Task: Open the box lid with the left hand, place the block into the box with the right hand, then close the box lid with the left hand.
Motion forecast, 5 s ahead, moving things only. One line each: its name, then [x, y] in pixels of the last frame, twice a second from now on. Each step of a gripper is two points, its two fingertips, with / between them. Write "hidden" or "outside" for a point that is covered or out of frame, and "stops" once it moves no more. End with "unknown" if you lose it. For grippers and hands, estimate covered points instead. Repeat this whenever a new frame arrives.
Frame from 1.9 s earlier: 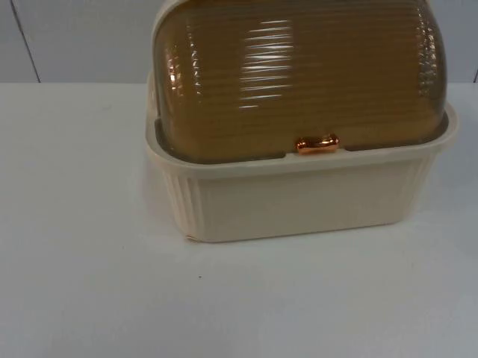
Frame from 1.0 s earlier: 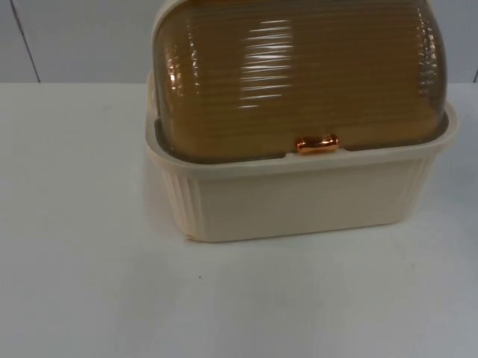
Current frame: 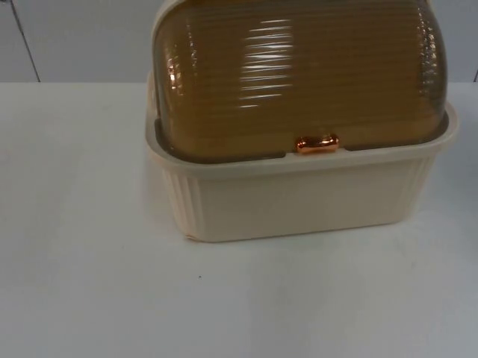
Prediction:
left gripper: outside [235, 63]/[194, 0] [321, 151]/[306, 31] [336, 195]/[323, 71] [342, 212]/[329, 88] [333, 192]/[323, 100] [325, 171]/[318, 111] [318, 155]/[313, 122] [319, 157]/[315, 127] [320, 158]/[317, 133] [321, 159]/[318, 137]

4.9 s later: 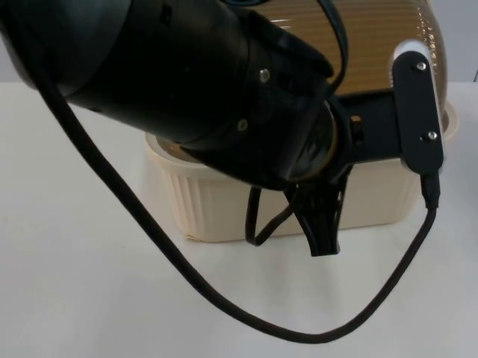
amber translucent box lid: [300, 76] [300, 76] [300, 76] [300, 75] [300, 72] [300, 52] [300, 33] [298, 25] [297, 21] stops
left gripper: [321, 160]/[318, 137] [319, 155]/[317, 136] [320, 153]/[317, 136] [314, 149]/[311, 133] [313, 145]/[311, 129] [313, 103]/[311, 88] [313, 61]/[311, 46] [300, 31]/[298, 18] [293, 13]/[291, 1] outside outside

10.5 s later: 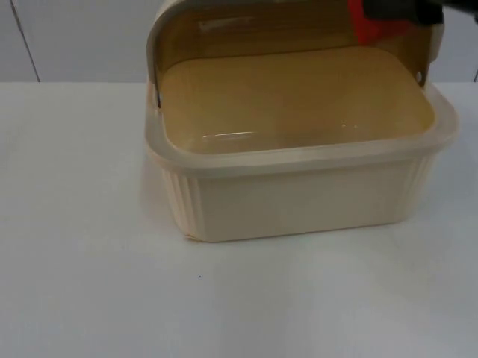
red block: [379, 13] [341, 89] [314, 96] [312, 119] [305, 138] [290, 139] stops
right gripper: [367, 7]/[377, 14] [329, 87]/[341, 92] [300, 99]/[314, 99] [289, 105]/[308, 107] [288, 103]/[312, 108] [294, 92]/[320, 98] outside outside outside outside outside

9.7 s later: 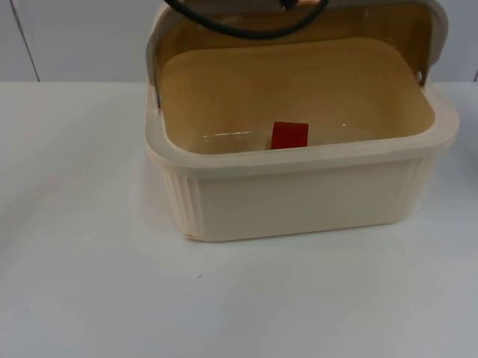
amber translucent box lid: [297, 21] [300, 22] [300, 34] [301, 57] [300, 75] stops
left gripper: outside [305, 16]/[311, 4] [320, 45]/[327, 31] [315, 84]/[319, 69] [321, 86]/[323, 69] outside outside outside outside outside outside

